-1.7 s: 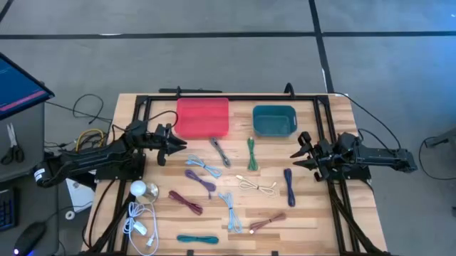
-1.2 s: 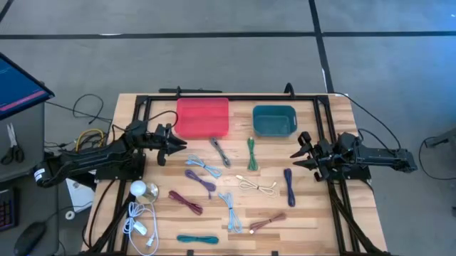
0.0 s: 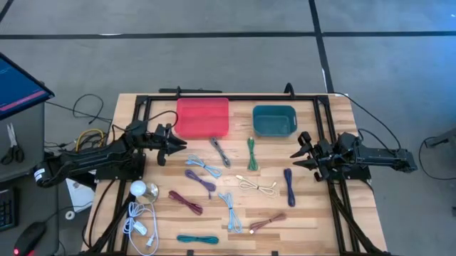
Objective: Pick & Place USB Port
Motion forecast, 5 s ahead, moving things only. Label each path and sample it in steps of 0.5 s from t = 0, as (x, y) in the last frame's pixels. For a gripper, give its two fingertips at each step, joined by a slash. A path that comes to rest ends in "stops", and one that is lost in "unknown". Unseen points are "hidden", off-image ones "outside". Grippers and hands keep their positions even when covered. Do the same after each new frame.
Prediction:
robot's right gripper: (292, 162)/(290, 157) (292, 162)/(290, 157) (292, 162)/(290, 157) (292, 162)/(290, 157) (292, 162)/(290, 157) (292, 162)/(290, 157) (291, 149)/(291, 145) (289, 149)/(289, 147) (292, 168)/(293, 166) (299, 179)/(301, 177) (290, 183)/(291, 181)

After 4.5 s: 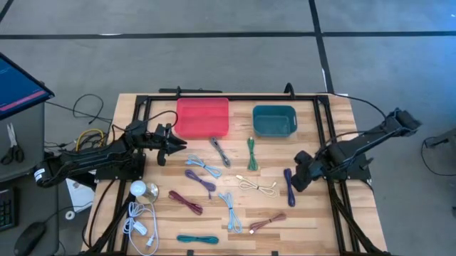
navy blue USB cable: (289, 187) (289, 187) (289, 189) (288, 190) (287, 189) (288, 189) (286, 182) (281, 157) (275, 130) (274, 122) (274, 124)
robot's right gripper: (299, 180)/(301, 178) (290, 183)/(292, 181) (290, 184)/(293, 182) (286, 190)/(291, 186) (280, 188)/(286, 183) (282, 187)/(287, 183) (282, 183)/(282, 182) (278, 152)/(278, 152) (270, 123)/(270, 123) (269, 117)/(269, 117) (270, 124)/(270, 124)

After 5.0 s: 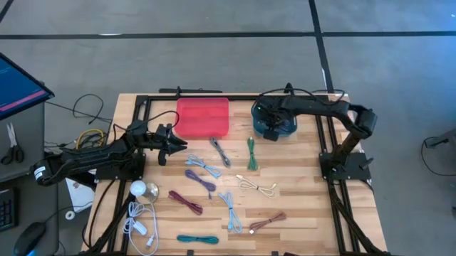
robot's right gripper: (270, 123)/(270, 123) (271, 126)/(271, 125) (270, 123)/(271, 118) (261, 124)/(261, 120) (273, 141)/(274, 138) (261, 151)/(262, 148) (256, 158)/(258, 155) (252, 161)/(259, 157) (250, 165)/(256, 160) (250, 164)/(255, 161) (252, 163)/(252, 163)

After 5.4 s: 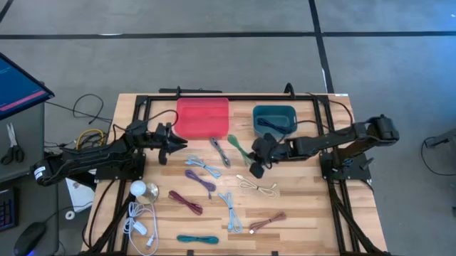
green USB cable: (242, 150) (221, 150) (203, 146) (195, 144) (195, 144) (195, 143) (191, 132) (192, 118) (200, 115) (206, 114) (209, 113)
robot's left gripper: (188, 142)/(187, 145) (188, 138)/(188, 143) (189, 140)/(188, 148) (189, 139)/(188, 147) (189, 138)/(188, 142) (188, 140)/(188, 140) (186, 129)/(186, 129) (183, 112)/(183, 112) (196, 111)/(196, 111) (199, 110)/(200, 111) (200, 109)/(202, 111)
robot's right gripper: (247, 155)/(247, 155) (230, 155)/(230, 155) (210, 150)/(210, 150) (202, 149)/(202, 149) (202, 149)/(202, 149) (203, 147)/(203, 146) (222, 136)/(223, 135) (248, 140)/(248, 139) (257, 143)/(258, 142) stops

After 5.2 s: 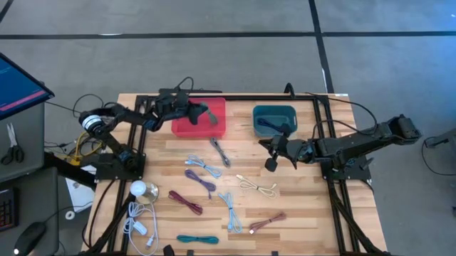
green USB cable: (209, 113) (208, 114) (200, 117) stops
robot's left gripper: (206, 106)/(208, 108) (204, 101)/(207, 104) (194, 101)/(197, 104) (200, 107)/(202, 111) (201, 114)/(202, 118) (192, 130)/(191, 134) (183, 142)/(181, 146) (183, 143)/(182, 147) stops
robot's right gripper: (259, 142)/(259, 141) (259, 142)/(259, 141) (258, 142)/(259, 141) (258, 142)/(259, 141) (258, 142)/(258, 141) (257, 146)/(257, 144) (247, 151)/(248, 147) (232, 160)/(234, 154) (227, 164)/(230, 154) (226, 165)/(229, 156) (225, 166)/(227, 159)

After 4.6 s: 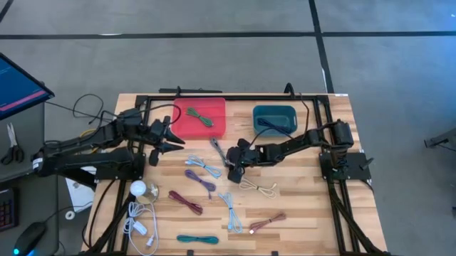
gray USB cable: (220, 152) (220, 153) (217, 155) (217, 150) (233, 135) (259, 124) (273, 122) stops
robot's right gripper: (225, 166)/(227, 158) (226, 166)/(228, 159) (225, 162)/(225, 161) (227, 156)/(227, 155) (245, 140)/(245, 140) (270, 133)/(270, 133) (285, 132)/(285, 132) (287, 131)/(287, 130) (279, 133)/(283, 128) (271, 135)/(275, 128) (267, 157)/(268, 151)

